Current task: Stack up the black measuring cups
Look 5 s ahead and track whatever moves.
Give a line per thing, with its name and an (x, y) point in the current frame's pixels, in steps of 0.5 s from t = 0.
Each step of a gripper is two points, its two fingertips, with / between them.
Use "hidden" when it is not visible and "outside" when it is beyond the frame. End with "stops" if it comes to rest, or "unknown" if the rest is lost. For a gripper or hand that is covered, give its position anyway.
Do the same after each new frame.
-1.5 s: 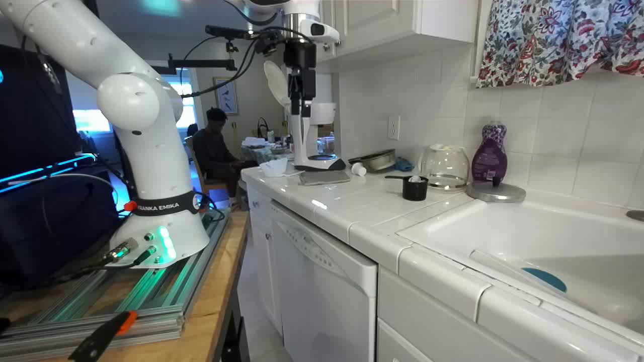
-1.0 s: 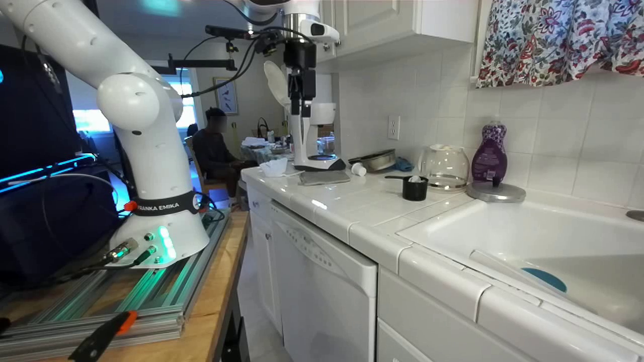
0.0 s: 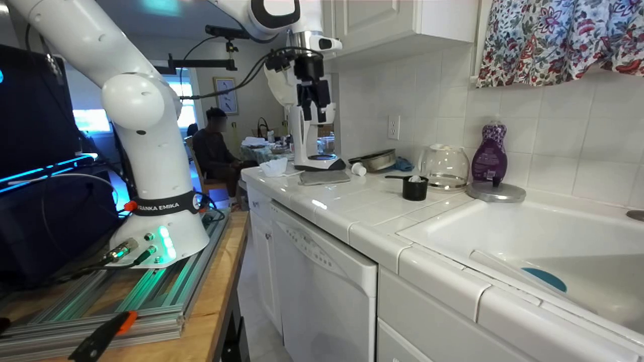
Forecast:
empty black measuring cup: (378, 158) (378, 158) (378, 158) (378, 158) (378, 158) (378, 158) (378, 158) (379, 157) (379, 150) (378, 142) (378, 138)
gripper: (323, 122)/(310, 120) (343, 135)/(329, 133) (361, 136)/(346, 139) (363, 137)/(347, 139) (369, 140)/(353, 142) (380, 149)/(363, 151) (384, 149)/(368, 152) (390, 155)/(378, 157) (388, 157)/(384, 157) (386, 153)/(385, 153) (386, 147)/(385, 147)

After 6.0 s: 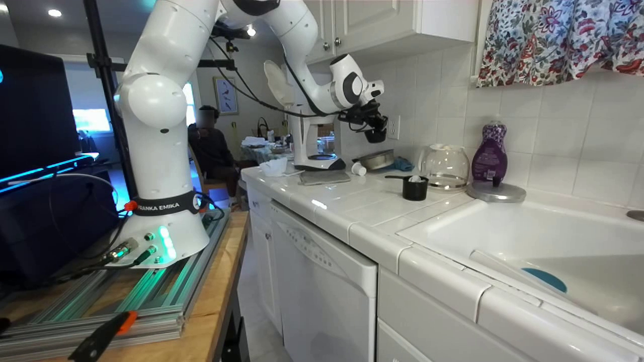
empty black measuring cup: (375, 135) (369, 145) (357, 155) (356, 163) (359, 171) (367, 177) (376, 182) (382, 181) (385, 179) (380, 176) (378, 178)
gripper: (384, 134)/(383, 134) (378, 140)/(378, 140) (357, 155)/(356, 155) (357, 161)/(357, 161) (359, 170)/(359, 169) (365, 176)/(365, 176) (377, 184)/(377, 184) (385, 180)/(385, 179) (390, 178)/(390, 177) (384, 177)/(384, 176) (383, 177)/(382, 175)

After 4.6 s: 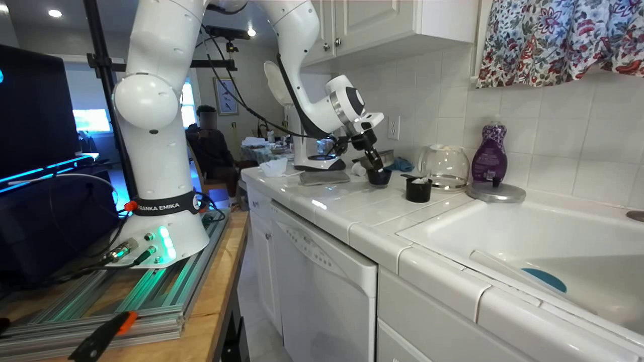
gripper: (383, 176)/(383, 176) (384, 177)/(381, 175) (387, 171)/(382, 165) (382, 172)/(377, 166) (372, 176)/(367, 174) (379, 181)/(366, 180) (411, 172)/(386, 177) (420, 178)/(400, 181) (414, 183)/(409, 184) (415, 183)/(408, 183) (422, 174)/(399, 178)

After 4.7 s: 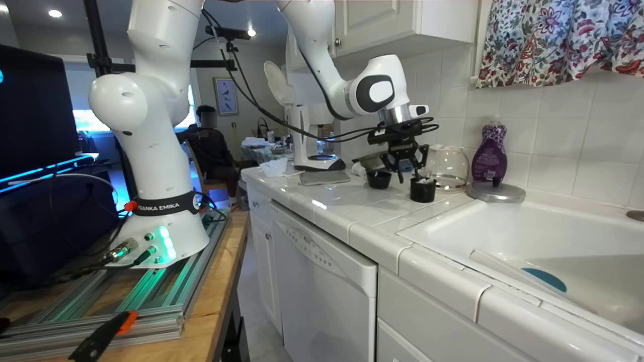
black measuring cup with white contents: (423, 189) (423, 189) (423, 189) (420, 188) (413, 180) (401, 160) (387, 162) (375, 165) (376, 171) stops
gripper: (418, 180)/(403, 182) (424, 170)/(397, 175) (416, 178)/(403, 180) (410, 181)/(409, 181) (402, 173)/(401, 173) (392, 152)/(392, 153) (376, 153)/(376, 153) (367, 159)/(366, 160) (370, 164)/(369, 165) (370, 169)/(369, 170) (374, 170)/(368, 171)

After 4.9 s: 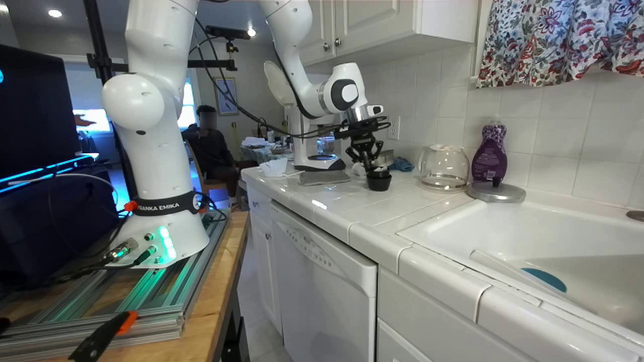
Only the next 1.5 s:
gripper: (372, 170)/(368, 171) (382, 163)/(365, 166) (392, 142)/(370, 145) (391, 138)/(373, 138)

